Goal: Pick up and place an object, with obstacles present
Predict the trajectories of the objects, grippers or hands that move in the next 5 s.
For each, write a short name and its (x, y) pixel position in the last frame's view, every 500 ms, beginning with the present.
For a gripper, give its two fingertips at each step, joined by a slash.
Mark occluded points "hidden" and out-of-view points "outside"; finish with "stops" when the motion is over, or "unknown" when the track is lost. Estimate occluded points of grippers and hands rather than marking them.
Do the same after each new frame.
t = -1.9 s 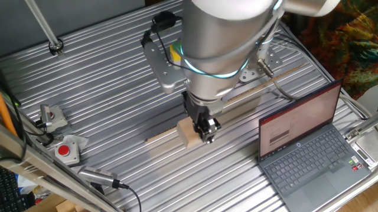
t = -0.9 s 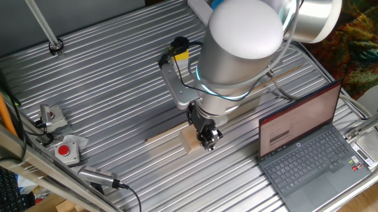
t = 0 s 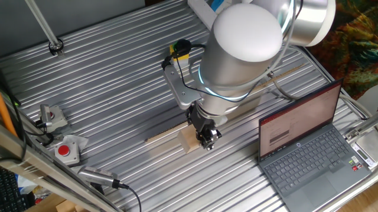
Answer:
wooden block: (190, 138) (190, 138) (191, 139) (191, 139) (191, 139) (191, 140) (188, 143) (186, 147) (185, 150) (185, 154) (185, 157)
gripper: (202, 142)/(193, 125) (202, 142)/(193, 126) (202, 143)/(193, 126) (202, 142)/(193, 125) (202, 142)/(193, 126) (202, 142)/(193, 126) (200, 144)/(192, 128) (197, 150)/(189, 134) (196, 154)/(188, 138) (196, 158)/(188, 142) (195, 161)/(188, 146)

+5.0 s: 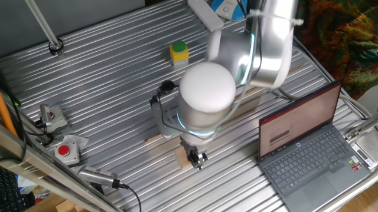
wooden block: (185, 157) (186, 160) (187, 163) (187, 164) (187, 163) (187, 163) (187, 163) stops
gripper: (195, 162)/(187, 146) (195, 166)/(188, 151) (197, 168)/(190, 154) stops

